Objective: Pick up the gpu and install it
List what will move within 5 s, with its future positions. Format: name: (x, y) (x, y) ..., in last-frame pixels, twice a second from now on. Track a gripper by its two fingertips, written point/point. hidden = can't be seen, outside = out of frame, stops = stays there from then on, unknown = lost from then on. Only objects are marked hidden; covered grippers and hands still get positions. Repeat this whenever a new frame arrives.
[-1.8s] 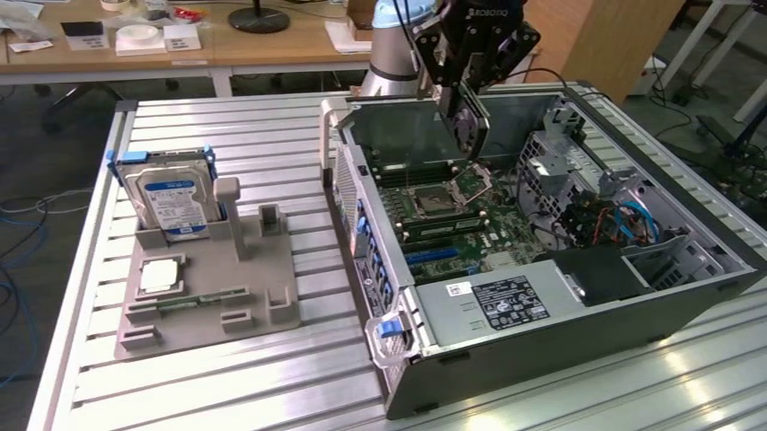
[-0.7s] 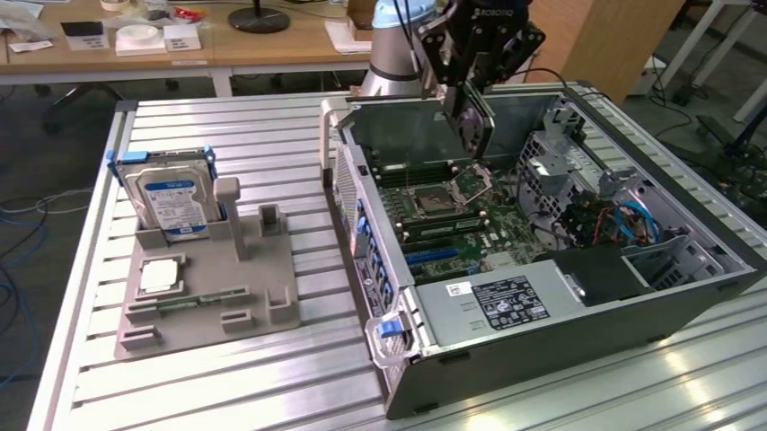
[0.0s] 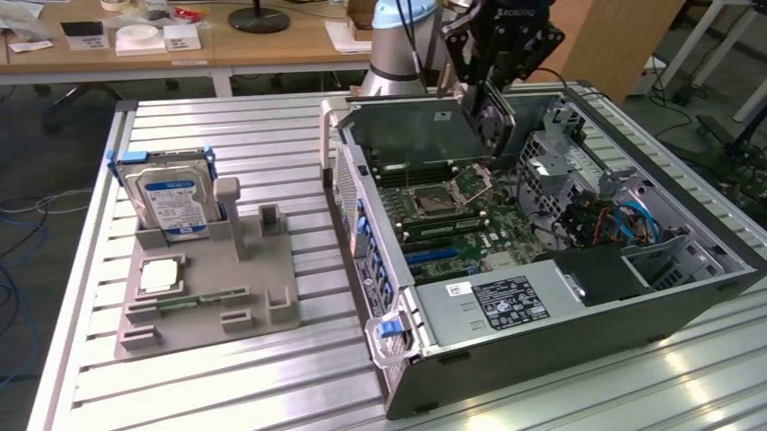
gripper: (482, 111)/(468, 112) (497, 110)/(483, 111) stops

